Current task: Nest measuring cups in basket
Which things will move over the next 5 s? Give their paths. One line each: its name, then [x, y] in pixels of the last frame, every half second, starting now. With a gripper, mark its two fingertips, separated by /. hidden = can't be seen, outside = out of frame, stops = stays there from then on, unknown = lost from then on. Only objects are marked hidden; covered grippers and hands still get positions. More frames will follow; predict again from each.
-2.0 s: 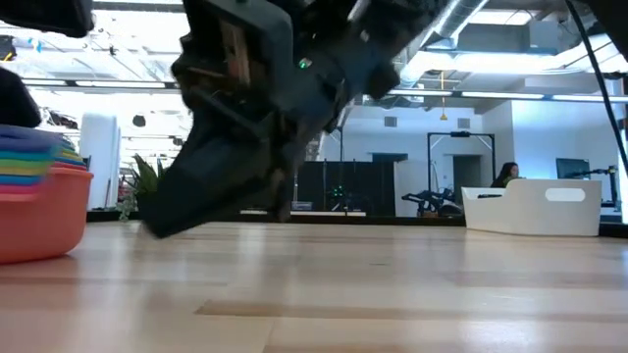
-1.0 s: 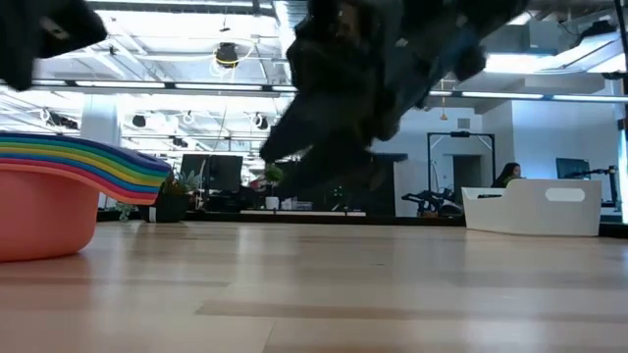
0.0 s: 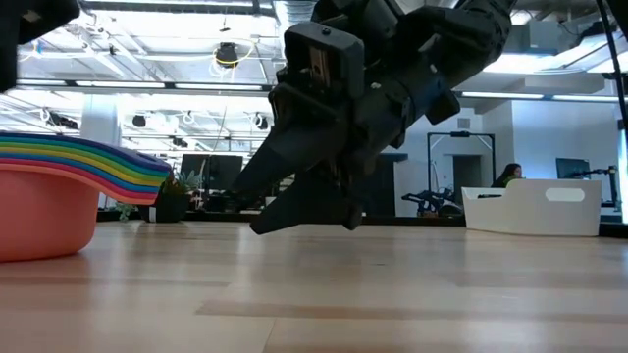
stack of colorful measuring cups: [41, 194] [41, 194] [41, 194] [41, 194] [41, 194] [48, 194] [73, 186] [85, 183] [83, 188] [81, 193] [89, 195]
robot's left gripper: [3, 72]/outside [78, 84]/[58, 62] [65, 150]/[59, 91] [42, 188]/[34, 133] [37, 185]/[23, 121] [15, 218]/[8, 162] [62, 201]/[66, 178] [88, 184]/[91, 149] [79, 172]/[74, 111] outside [43, 235]/[21, 209]
robot's right gripper: [235, 189]/[254, 232] [243, 199]/[261, 240] [245, 200]/[261, 240] [252, 210]/[268, 248] [245, 196]/[262, 240] [245, 194]/[262, 240] [249, 196]/[265, 243] [275, 220]/[293, 262] [242, 99]/[256, 155] [171, 82]/[189, 149] [150, 93]/[171, 153]

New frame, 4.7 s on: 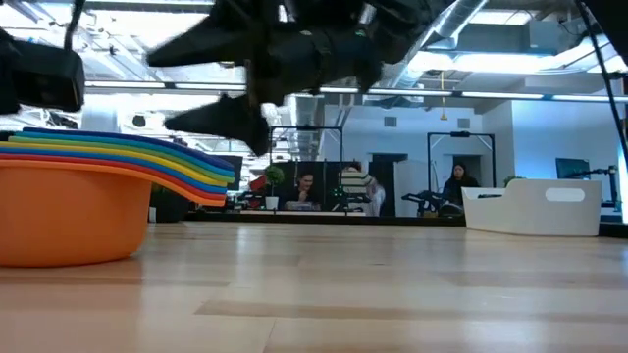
stack of colorful measuring cups: [80, 195] [106, 193] [127, 187] [135, 187] [145, 191] [153, 192] [156, 192] [160, 188] [195, 176] [269, 156] [343, 135]
robot's left gripper: outside [91, 237]/[80, 219] [131, 230]/[124, 210] [108, 230]/[94, 205] [126, 217]/[117, 189] [143, 208]/[136, 180] [149, 204]/[144, 177] [153, 204]/[150, 178] [152, 209]/[148, 186] [141, 221]/[137, 207] [151, 202]/[152, 188]
robot's right gripper: [148, 61]/[165, 128] [161, 116]/[184, 172] [171, 141]/[204, 197] [183, 148]/[220, 211] [178, 133]/[215, 199] [183, 149]/[219, 211] [187, 160]/[218, 211] [191, 166]/[215, 206] [198, 174]/[215, 202] [239, 157]/[251, 181] [333, 118]/[336, 137]

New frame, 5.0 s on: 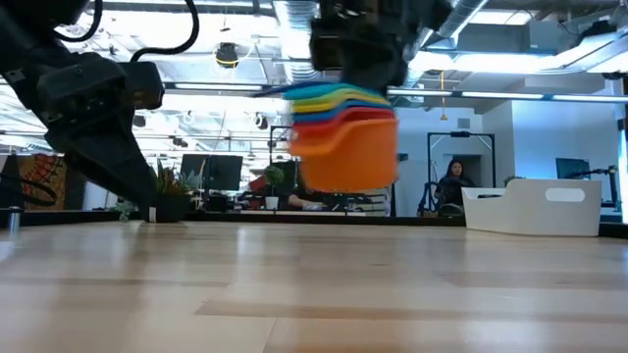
stack of colorful measuring cups: [343, 135] [412, 141] [480, 147] [479, 149] [498, 156] [509, 156] [524, 165] [529, 186] [530, 200] stops
robot's left gripper: [151, 202]/[152, 188] [167, 198]/[174, 187] [187, 197]/[198, 187] [193, 199]/[201, 191] [181, 207]/[187, 203] [168, 216]/[166, 220] [164, 225]/[158, 233] [171, 221]/[165, 229] [168, 221]/[162, 228] [170, 220]/[164, 227] [236, 157]/[236, 151]
robot's right gripper: [333, 118]/[336, 137] [435, 122]/[437, 133] [479, 132]/[488, 137] [481, 136]/[492, 141] [495, 142]/[508, 144] [523, 144]/[543, 144] [536, 150]/[558, 147] [531, 173]/[553, 169] [528, 181]/[556, 175] [529, 173]/[560, 164] [426, 120]/[448, 123]

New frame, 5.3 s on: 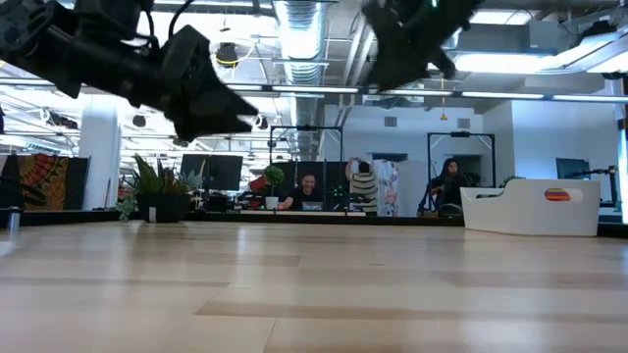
robot's left gripper: [251, 130]/[255, 117] [258, 67]/[258, 61] [251, 49]/[252, 49] [245, 89]/[245, 89] [213, 84]/[213, 84] [194, 89]/[194, 89] [182, 113]/[182, 113] [173, 101]/[173, 101] [172, 107]/[172, 107] [169, 96]/[169, 96] [166, 100]/[166, 100]
robot's right gripper: [364, 87]/[377, 93] [319, 70]/[320, 81] [406, 48]/[402, 59] [455, 37]/[452, 43] [471, 39]/[471, 39] [488, 63]/[488, 63] [502, 72]/[502, 73] [498, 74]/[498, 74] [500, 83]/[500, 84] [500, 89]/[497, 93] [500, 89]/[495, 94]

